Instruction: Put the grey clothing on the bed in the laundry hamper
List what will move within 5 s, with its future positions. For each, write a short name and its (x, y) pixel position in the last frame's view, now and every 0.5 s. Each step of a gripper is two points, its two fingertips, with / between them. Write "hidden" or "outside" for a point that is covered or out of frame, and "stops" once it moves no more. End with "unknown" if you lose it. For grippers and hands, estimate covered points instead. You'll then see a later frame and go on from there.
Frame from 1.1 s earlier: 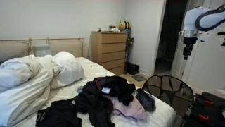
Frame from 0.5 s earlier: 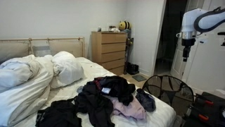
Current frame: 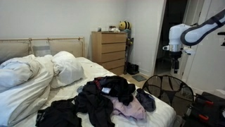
grey clothing: (146, 100) (146, 100) (146, 100) (146, 100) (146, 100) (146, 100) (145, 99) (144, 96) (146, 83) (157, 68) (168, 61)
gripper: (173, 69)/(175, 73) (163, 79)/(166, 83) (155, 86)/(158, 91) (150, 92)/(153, 98) (147, 93)/(149, 99) (146, 94)/(147, 98) (146, 95)/(146, 95) (144, 87)/(144, 87) (147, 67)/(147, 67) (159, 49)/(159, 49) (171, 42)/(171, 43)

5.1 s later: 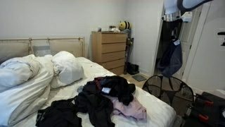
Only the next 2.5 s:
grey clothing: (171, 60) (176, 60) (175, 78) (173, 96) hidden hidden
gripper: (174, 43)/(174, 43) (180, 45)/(180, 45) (180, 51)/(180, 51) (180, 52)/(180, 54) (179, 50)/(179, 53) (167, 48)/(168, 52)

